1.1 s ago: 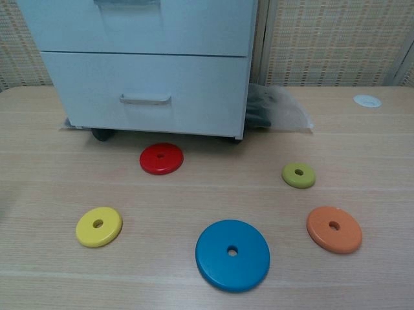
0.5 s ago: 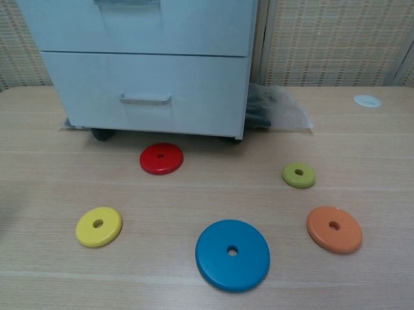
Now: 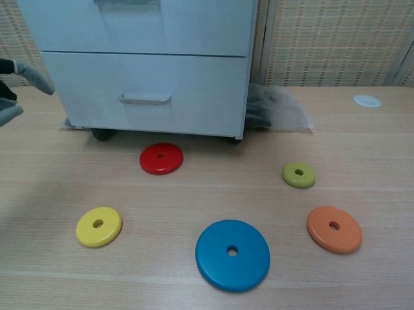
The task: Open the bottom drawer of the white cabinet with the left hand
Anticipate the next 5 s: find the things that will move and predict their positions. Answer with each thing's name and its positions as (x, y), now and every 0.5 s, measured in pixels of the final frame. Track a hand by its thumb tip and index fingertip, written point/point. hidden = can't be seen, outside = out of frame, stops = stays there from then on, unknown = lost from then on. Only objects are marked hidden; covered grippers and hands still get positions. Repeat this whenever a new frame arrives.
white cabinet drawer with metal handle: (149, 94) (149, 94) (149, 94) (149, 95) (147, 98) (144, 102) (142, 105) (140, 108) (138, 111) (136, 114) (134, 118)
left robot hand: (22, 109)/(52, 92) (89, 86)/(126, 81) (122, 93)/(157, 92) (125, 99)/(158, 99) (122, 106)/(155, 105) (116, 111)/(150, 112) (107, 116)/(143, 118) (93, 119)/(131, 121) (85, 125)/(124, 126) (73, 129)/(114, 130) (63, 136)/(107, 137)

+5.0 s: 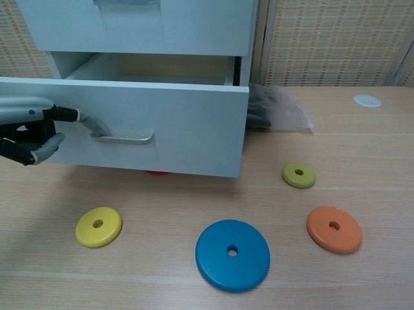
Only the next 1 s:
left robot hand: (63, 136)/(107, 137) (51, 139)/(99, 138) outside

